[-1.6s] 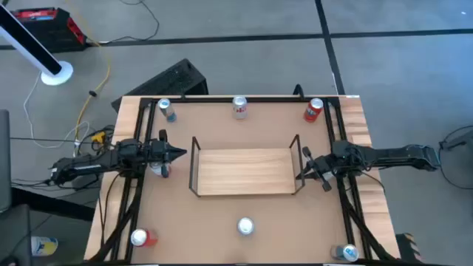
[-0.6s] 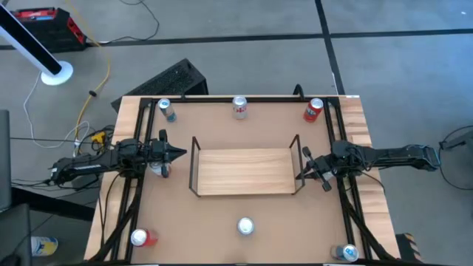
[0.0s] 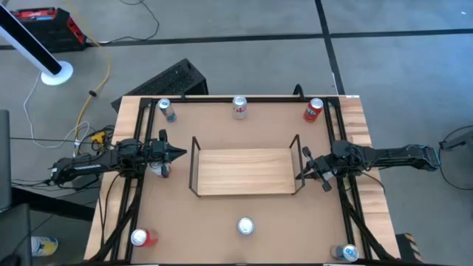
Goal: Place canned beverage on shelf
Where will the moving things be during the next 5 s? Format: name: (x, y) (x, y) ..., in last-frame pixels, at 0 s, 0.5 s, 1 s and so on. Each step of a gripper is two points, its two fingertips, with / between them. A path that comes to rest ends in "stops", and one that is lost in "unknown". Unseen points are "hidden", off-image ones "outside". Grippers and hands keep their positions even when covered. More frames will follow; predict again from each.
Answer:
robot's left gripper: (187, 152)/(187, 152) (187, 152)/(187, 152) (187, 152)/(187, 152) (187, 152)/(187, 152) (187, 151)/(187, 151) (187, 149)/(187, 149) (186, 149)/(186, 149) (186, 148)/(186, 148) (187, 150)/(187, 150) (174, 136)/(174, 136) (191, 137)/(191, 137)
robot's right gripper: (296, 179)/(296, 178) (296, 179)/(296, 178) (296, 179)/(296, 178) (296, 179)/(296, 178) (296, 177)/(296, 175) (298, 169)/(297, 167) (295, 168)/(295, 168) (301, 135)/(302, 134) (308, 132)/(308, 132) (299, 165)/(298, 165) (295, 184)/(294, 184)

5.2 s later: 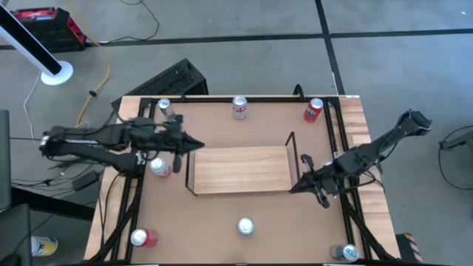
silver soda can: (245, 226) (245, 226) hidden hidden hidden (245, 226) (245, 226) (245, 226) (245, 226) (244, 226) (238, 214)
robot's left gripper: (204, 143)/(204, 143) (231, 177)/(231, 178) (240, 208)/(232, 222) (252, 233)/(240, 252) (263, 229)/(253, 245) (258, 224)/(248, 239) (253, 220)/(244, 235) (252, 218)/(243, 233) (251, 219)/(243, 232) (251, 220)/(244, 231) (246, 209)/(239, 222)

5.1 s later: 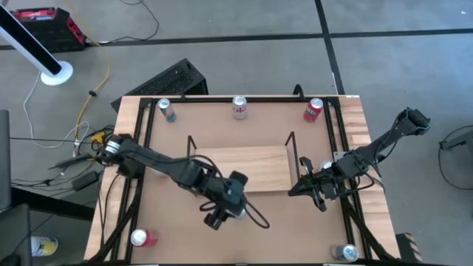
silver soda can: (236, 211) (234, 191) (232, 173) (235, 173) (228, 175) (230, 177) (230, 177) (230, 177) (229, 175) (227, 173) (225, 168)
robot's left gripper: (244, 203)/(237, 216) (237, 176)/(232, 188) (235, 164)/(232, 176) (231, 166)/(229, 178) (228, 162)/(225, 175) (220, 162)/(218, 175) (194, 163)/(194, 177) (199, 178)/(196, 192) (196, 191)/(192, 205) stops
robot's right gripper: (289, 195)/(289, 194) (289, 195)/(289, 195) (289, 195)/(289, 195) (289, 195)/(289, 195) (288, 194)/(288, 193) (288, 193)/(288, 193) (288, 193)/(288, 193) (255, 197)/(254, 197) (236, 196)/(236, 196) (236, 182)/(236, 181) (236, 157)/(236, 157)

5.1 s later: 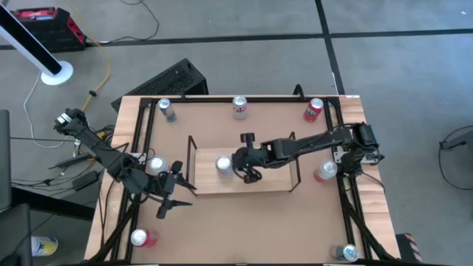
silver soda can: (225, 166) (225, 166) (223, 165) (217, 160) (216, 160) (216, 160) (216, 160) (216, 160) (215, 159) (215, 159) (211, 155)
robot's right gripper: (237, 158)/(237, 158) (236, 183)/(236, 182) (232, 171)/(232, 170) (225, 157)/(225, 156) (226, 164)/(226, 163) (225, 163)/(225, 163) (224, 156)/(224, 156) (221, 149)/(221, 149) (228, 171)/(228, 171) (224, 165)/(224, 164) (220, 155)/(220, 154)

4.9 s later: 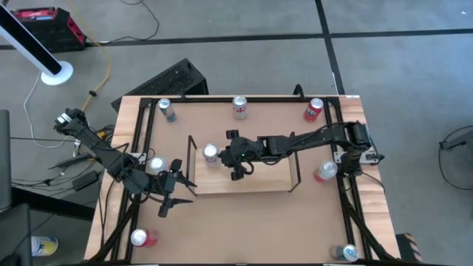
robot's left gripper: (197, 187)/(194, 201) (197, 187)/(194, 201) (197, 187)/(194, 201) (197, 187)/(194, 201) (200, 175)/(199, 188) (202, 162)/(203, 175) (198, 158)/(199, 171) (191, 157)/(192, 170) (190, 169)/(189, 182) stops
robot's right gripper: (219, 156)/(219, 155) (219, 160)/(219, 159) (219, 152)/(219, 151) (242, 160)/(242, 160) (287, 150)/(287, 149) (298, 123)/(298, 123) (313, 88)/(315, 87) (310, 92)/(317, 90) (309, 100)/(324, 96) (310, 102)/(325, 101) (311, 103)/(325, 103)

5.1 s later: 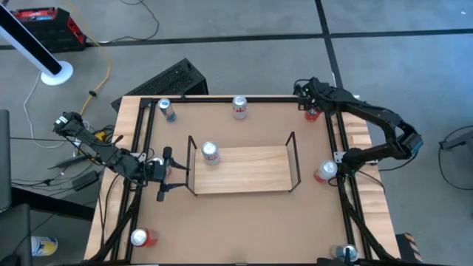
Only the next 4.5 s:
red soda can: (313, 110) (313, 110) (306, 108) (272, 123) (247, 141) (237, 152) (234, 155) stops
robot's right gripper: (310, 103)/(325, 104) (310, 104)/(323, 105) (304, 103)/(316, 102) (276, 110)/(286, 104) (244, 144)/(252, 133) (235, 154)/(242, 143) (232, 157)/(238, 145) stops

